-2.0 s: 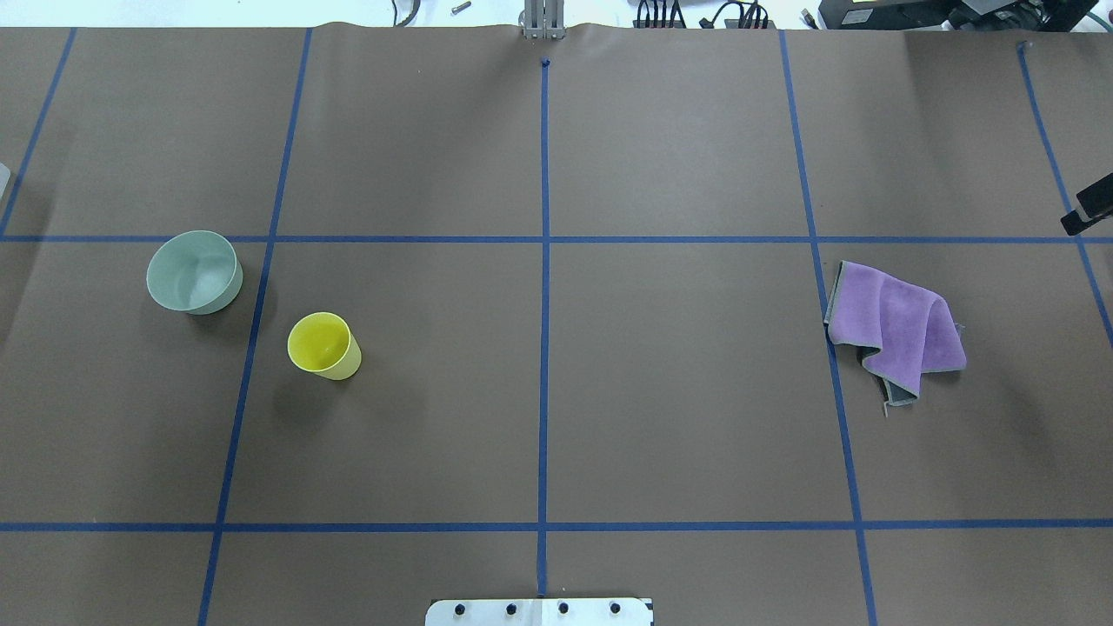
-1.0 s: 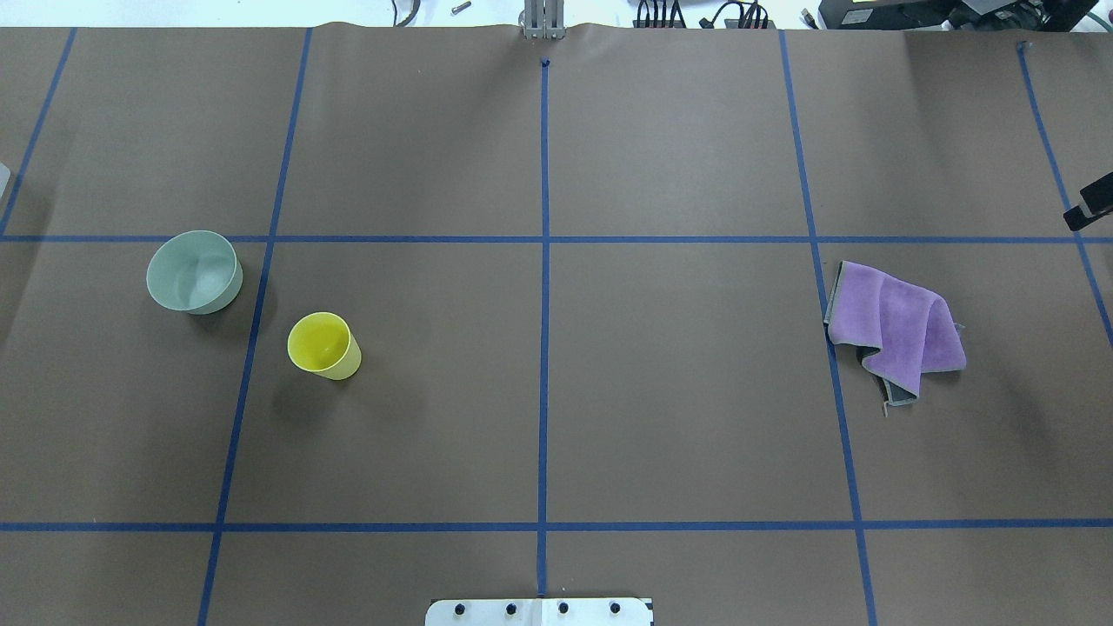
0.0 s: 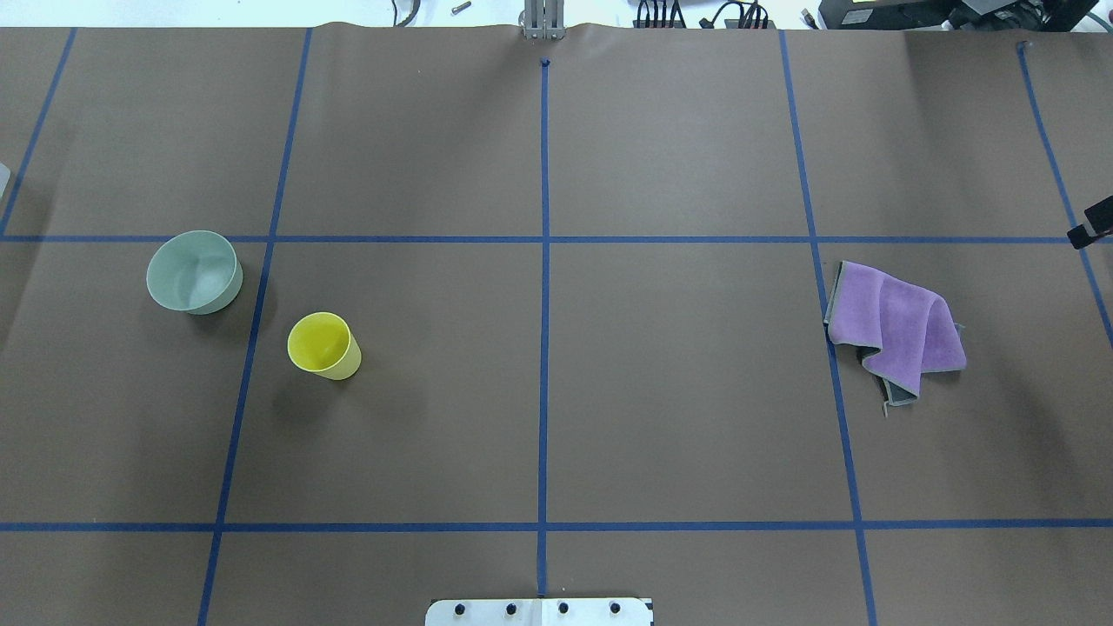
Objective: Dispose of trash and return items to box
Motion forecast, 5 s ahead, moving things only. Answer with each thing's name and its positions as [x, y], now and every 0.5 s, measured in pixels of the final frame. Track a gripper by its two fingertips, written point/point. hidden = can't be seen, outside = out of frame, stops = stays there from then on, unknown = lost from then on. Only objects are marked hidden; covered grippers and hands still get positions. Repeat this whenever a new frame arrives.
pale green bowl: [193, 273] [193, 273] [193, 273] [171, 261] [125, 237] [80, 214] hidden hidden hidden hidden hidden
robot's left gripper: outside outside [67, 268]/[128, 271] [115, 277]/[171, 278] [154, 285]/[171, 285] [138, 250]/[139, 250] outside outside outside outside outside
robot's right gripper: [1076, 241]/outside [1054, 254]/outside [1045, 256]/[1109, 244] [1041, 260]/[1104, 248] [1037, 266]/[1099, 254] [1031, 261]/[1093, 249] [1007, 247]/[1070, 236] [992, 237]/[1055, 224] [993, 240]/[1055, 227] [989, 241]/[1050, 229] [932, 258]/[991, 251]

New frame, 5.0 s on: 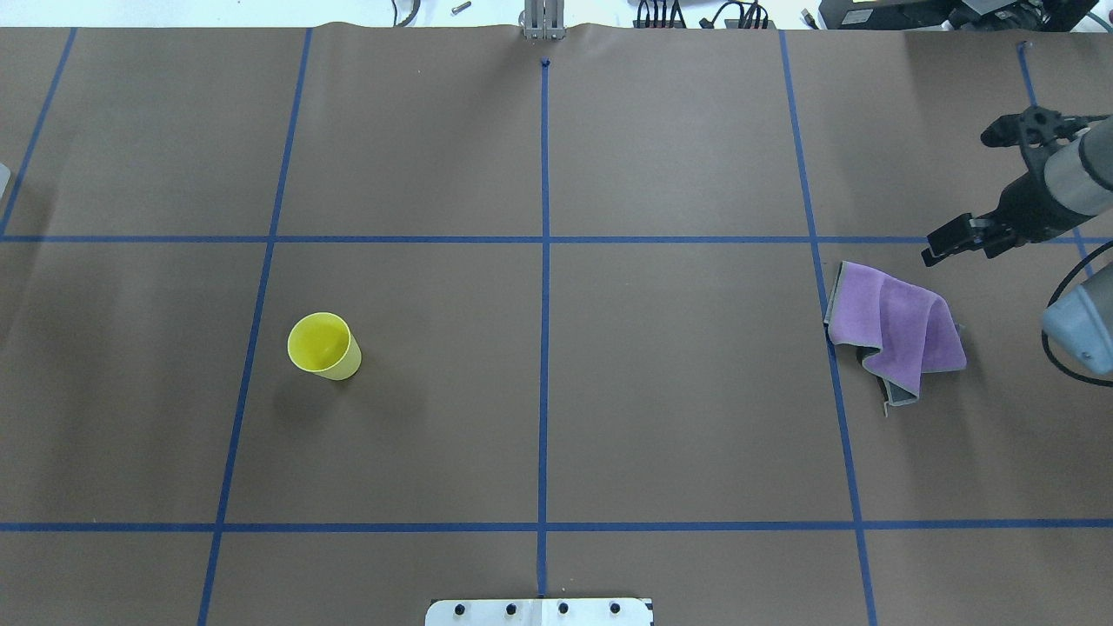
yellow cup: [323, 346] [323, 346] [323, 346] [323, 346] [323, 346] [323, 346] [324, 349] [326, 355] [325, 333] [204, 222] hidden
purple cloth: [894, 329] [893, 330] [893, 328] [894, 320] [964, 291] [1039, 261] [1082, 243] hidden hidden hidden hidden
robot's left gripper: outside outside [1, 147]/[55, 116] [141, 218]/[197, 187] [244, 332]/[304, 309] [260, 373]/[315, 357] [267, 374]/[317, 360] [293, 368]/[303, 365] [300, 342]/[303, 341] [193, 233]/[196, 232] outside
robot's right gripper: [930, 260]/[988, 252] [888, 299]/[946, 292] [894, 310]/[924, 307] [915, 292]/[917, 292] [990, 232]/[992, 232] [1086, 209]/[1088, 209] outside outside outside outside outside

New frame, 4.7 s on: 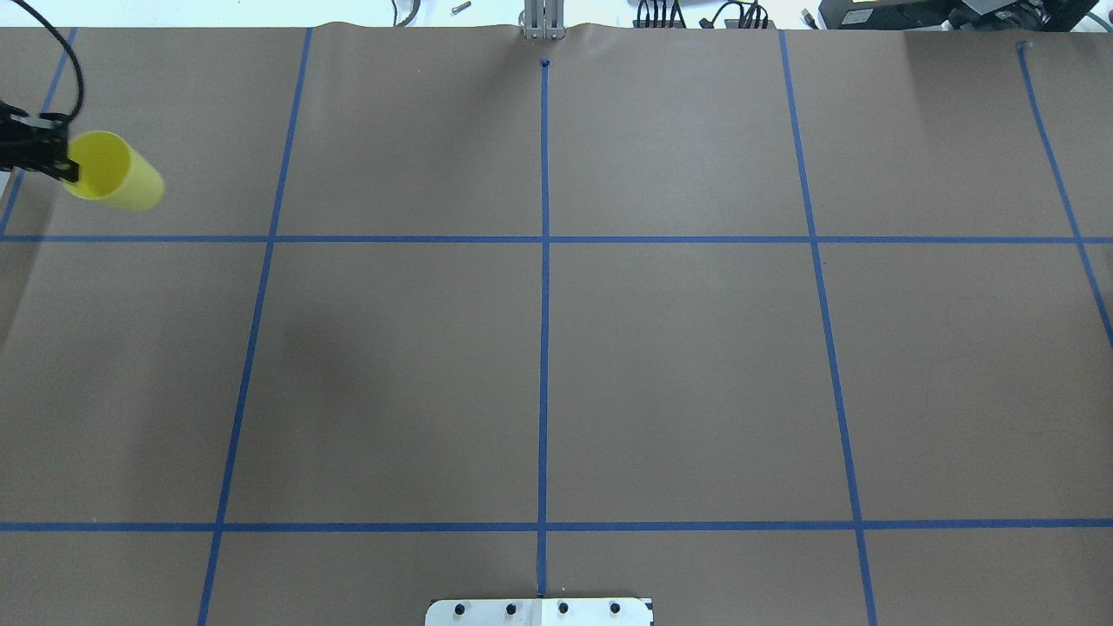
robot's left gripper: [85, 178]/[87, 177] outside outside outside outside outside outside outside outside outside/[13, 194] outside/[11, 201]
robot's right gripper: outside outside outside outside outside outside outside outside [1111, 207]/outside stops

